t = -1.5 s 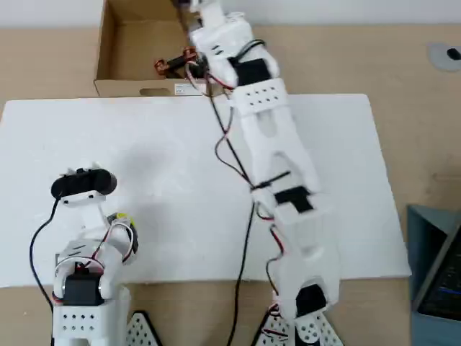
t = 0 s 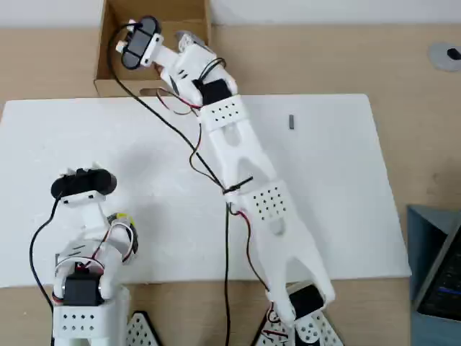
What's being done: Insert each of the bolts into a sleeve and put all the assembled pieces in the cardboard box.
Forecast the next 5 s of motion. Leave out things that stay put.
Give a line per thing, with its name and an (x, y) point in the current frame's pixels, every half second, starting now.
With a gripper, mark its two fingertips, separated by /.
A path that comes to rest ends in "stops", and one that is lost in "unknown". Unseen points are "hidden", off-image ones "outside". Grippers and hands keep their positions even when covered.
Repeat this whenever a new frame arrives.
right gripper: (176, 63)/(180, 35) (186, 61)/(198, 44) (233, 57)/(243, 50) (289, 66)/(299, 62) (308, 101)/(319, 97) (326, 136)/(338, 132) (314, 172)/(325, 169) (282, 210)/(292, 207) (278, 220)/(287, 217) stops

